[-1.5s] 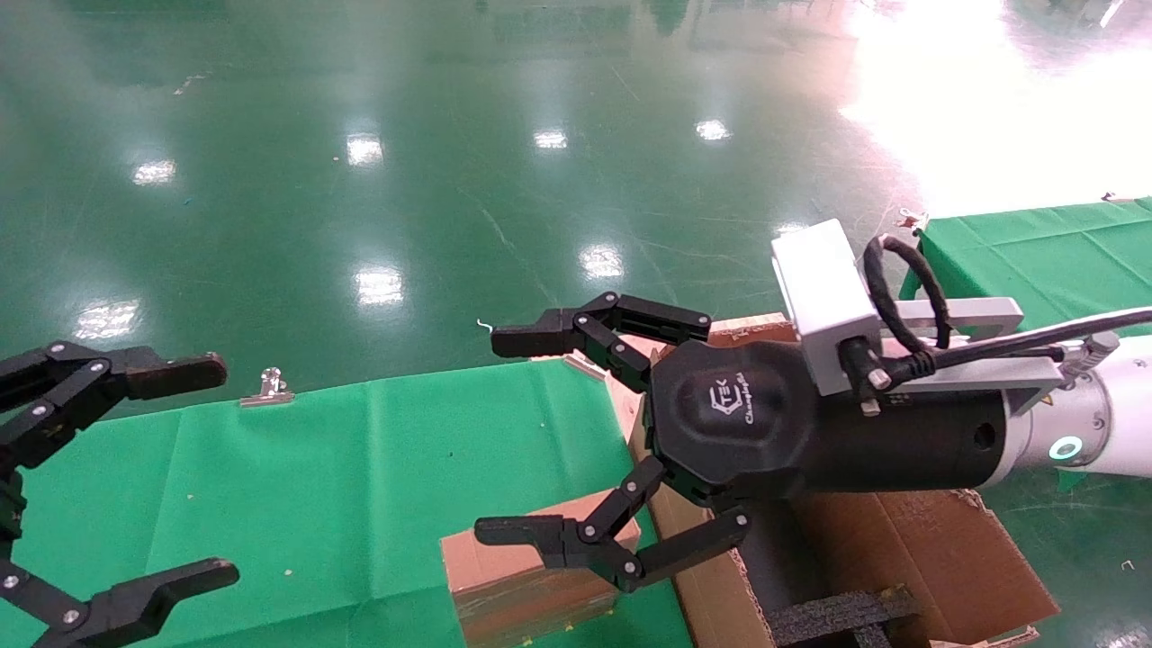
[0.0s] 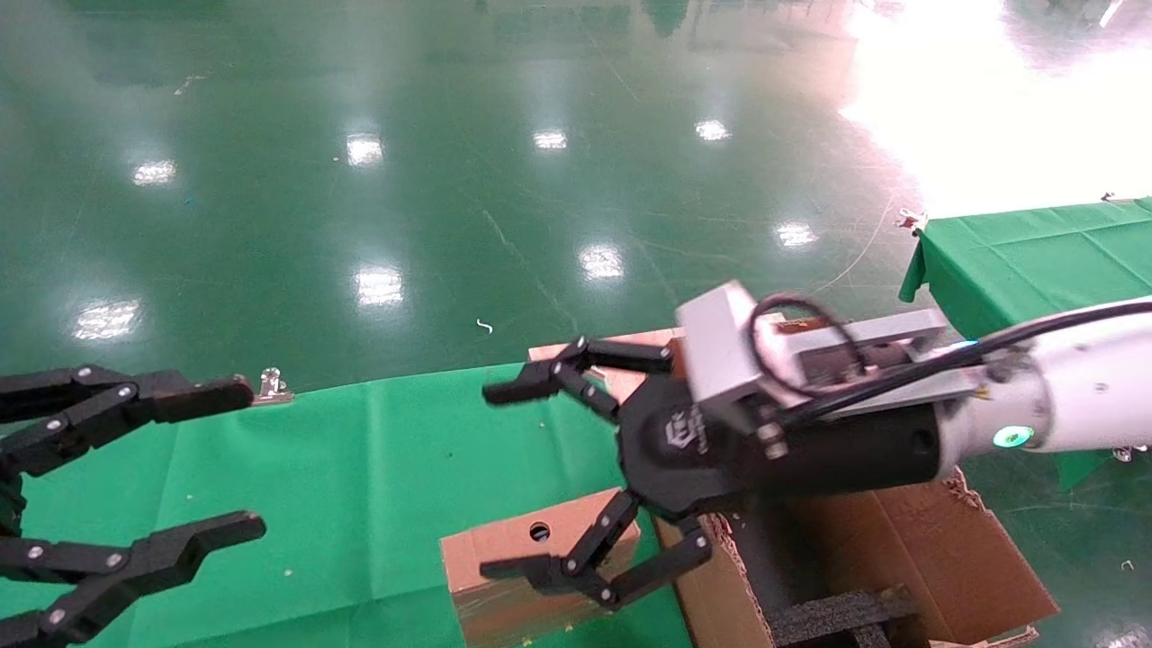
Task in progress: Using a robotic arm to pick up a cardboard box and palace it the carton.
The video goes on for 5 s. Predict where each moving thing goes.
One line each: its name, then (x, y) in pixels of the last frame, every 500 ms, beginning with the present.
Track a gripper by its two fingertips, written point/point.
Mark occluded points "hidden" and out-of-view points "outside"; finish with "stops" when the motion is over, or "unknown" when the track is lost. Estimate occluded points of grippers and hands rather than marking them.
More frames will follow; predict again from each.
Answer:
small brown cardboard box: (536, 571) (536, 571) (536, 571) (536, 573) (536, 575) (536, 577) (534, 527) (523, 361) (598, 270) (728, 286) (838, 340)
robot's left gripper: (157, 543)/(147, 404) (176, 499)/(170, 433) (179, 472)/(178, 456) (179, 469)/(178, 459) (178, 487)/(174, 442) (165, 528)/(155, 413) (144, 563)/(133, 394) (138, 571)/(127, 390) stops
robot's right gripper: (500, 538)/(499, 402) (526, 585)/(507, 478) (554, 588)/(521, 499) (567, 582)/(526, 503) (564, 584)/(524, 508) (555, 576)/(526, 520) (544, 546)/(529, 516) (530, 354)/(520, 326) (557, 244)/(548, 213) (730, 259)/(725, 230) (848, 323)/(848, 296)

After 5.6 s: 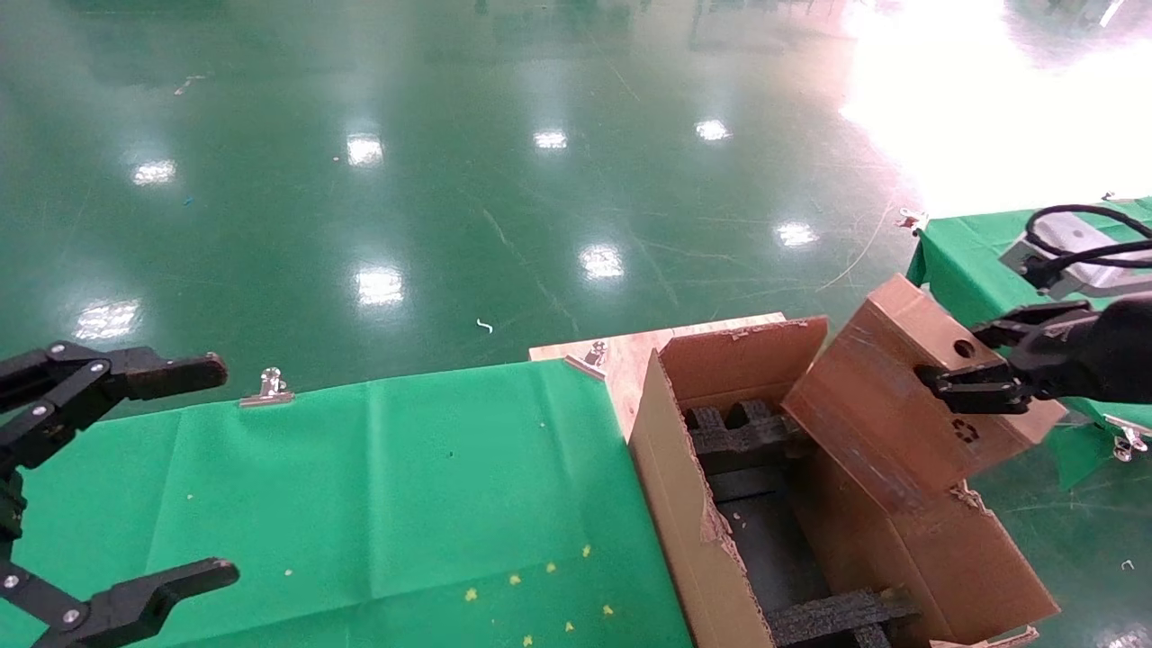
small brown cardboard box: (920, 394) (918, 434) (925, 437) (931, 440) (931, 442) (915, 453) (902, 468) (889, 481) (880, 499) (874, 508) (870, 513)
robot's right gripper: (909, 358)/(924, 341) (922, 394)/(938, 382) (923, 395)/(939, 384) (934, 397)/(952, 390) (930, 401)/(949, 395) (912, 414)/(930, 408) (902, 429)/(919, 422) (887, 447)/(903, 441) (878, 475)/(894, 469) (870, 487)/(884, 482) (871, 476)/(885, 471)

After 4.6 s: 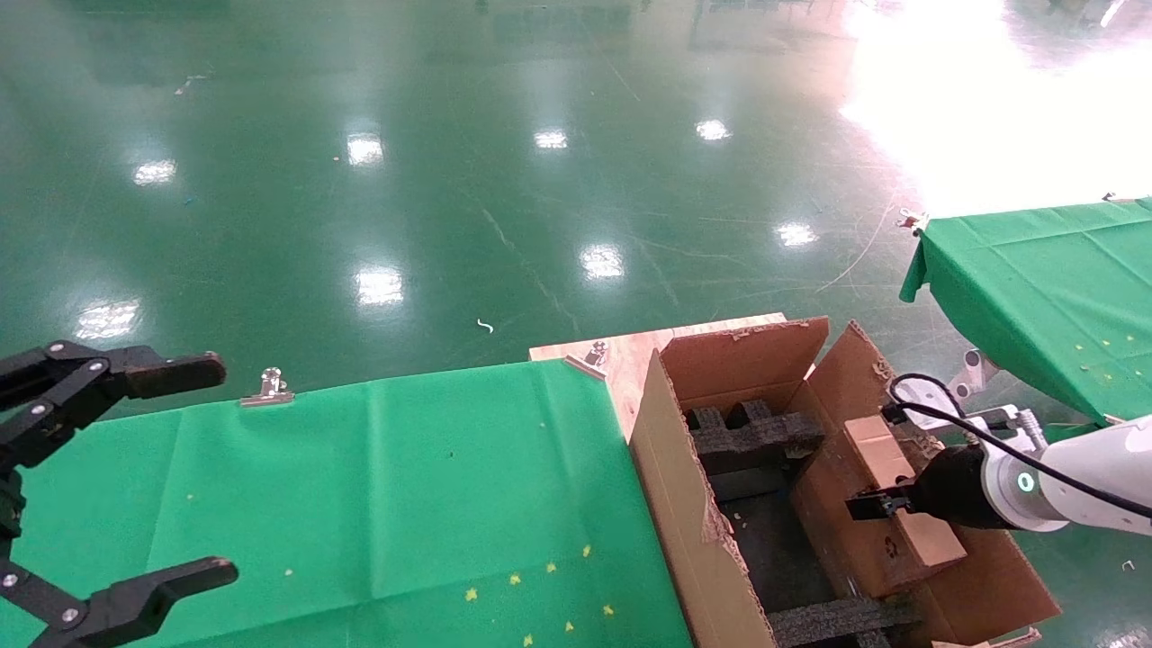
small brown cardboard box: (873, 509) (869, 514) (865, 519) (860, 524) (851, 516) (842, 508) (832, 521) stops
robot's right gripper: (870, 484)/(884, 479) (870, 480)/(883, 476) (856, 513)/(869, 508) (848, 521)/(860, 515) (846, 520)/(861, 514) (843, 510)/(875, 497) (815, 447)/(866, 428) (710, 301)/(769, 286) (634, 248)/(693, 238) (596, 290)/(652, 270) (538, 351)/(585, 310)

